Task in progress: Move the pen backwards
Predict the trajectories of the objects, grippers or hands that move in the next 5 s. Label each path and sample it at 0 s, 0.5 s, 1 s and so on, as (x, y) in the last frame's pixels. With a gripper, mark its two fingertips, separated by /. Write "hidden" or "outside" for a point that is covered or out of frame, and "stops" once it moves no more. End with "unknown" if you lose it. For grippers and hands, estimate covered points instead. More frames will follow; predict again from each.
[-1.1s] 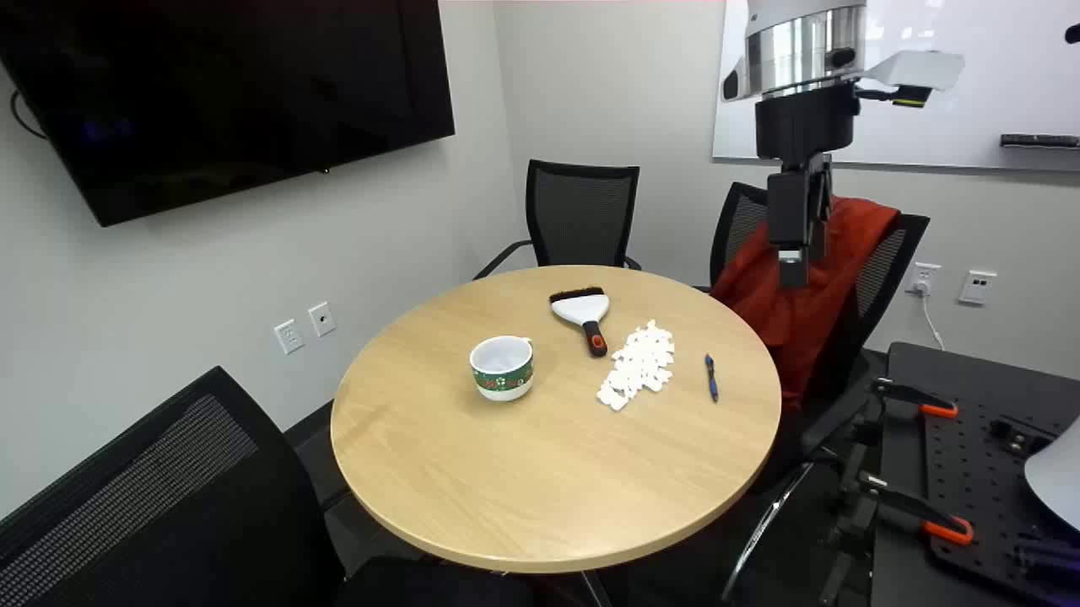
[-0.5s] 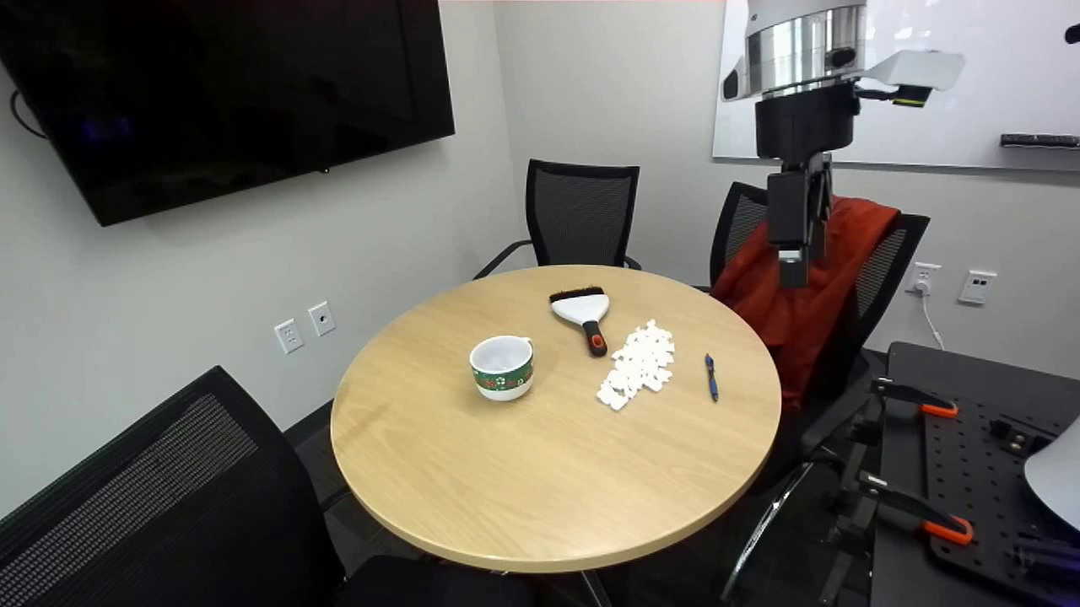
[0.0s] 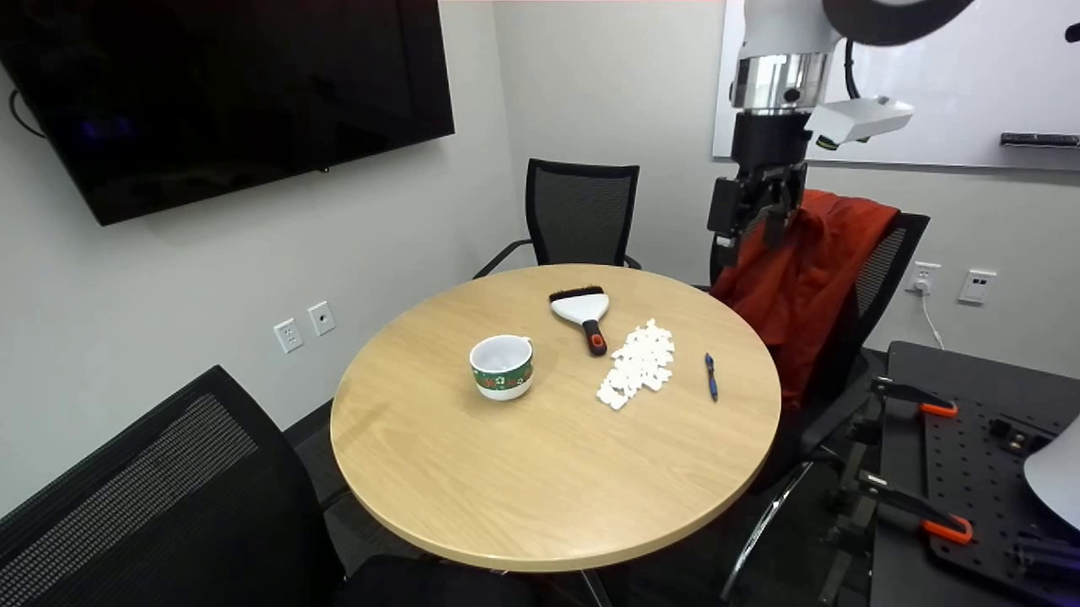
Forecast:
blue pen: (710, 376) (710, 376) (710, 376) (710, 376) (710, 376) (710, 376) (710, 376) (710, 376) (707, 373) (699, 322) (694, 274)
gripper: (766, 247)/(727, 264) (755, 275)/(709, 284) (757, 281)/(710, 288) (751, 309)/(702, 307) (740, 327)/(692, 322) (738, 343)/(693, 338) (735, 356)/(692, 353) (718, 363)/(699, 361) (708, 360)/(703, 359) (697, 304)/(692, 303) (701, 264)/(697, 264)

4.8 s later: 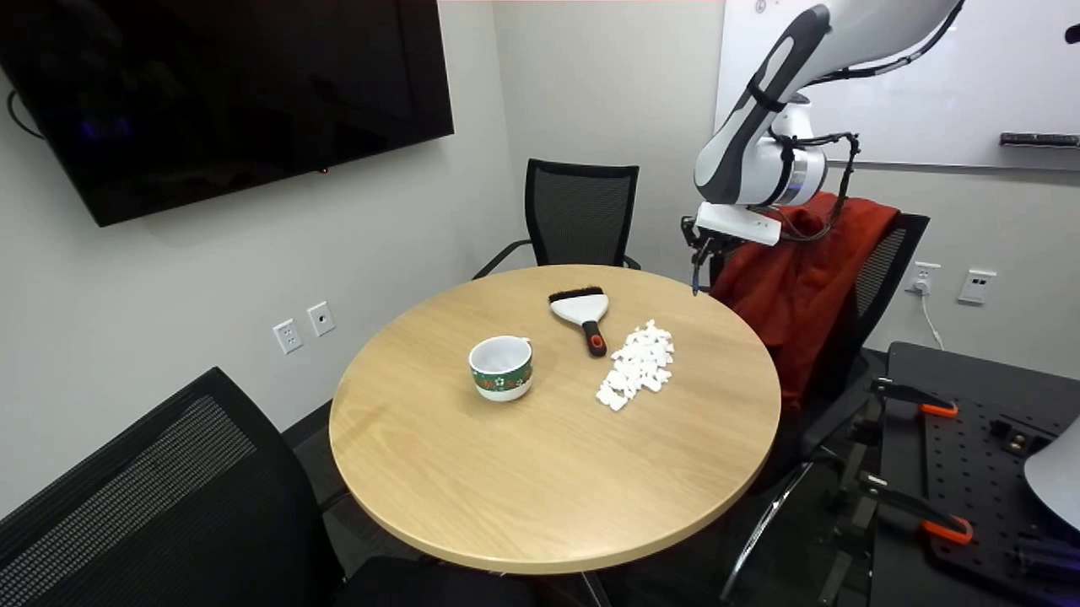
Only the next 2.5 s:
blue pen: (695, 275) (692, 272) (667, 264) (636, 288) (630, 292) (626, 292)
gripper: (700, 261)/(696, 260) (701, 266)/(696, 265) (676, 233)/(672, 232) (643, 243)/(639, 242) (634, 253)/(620, 246) (649, 241)/(619, 228)

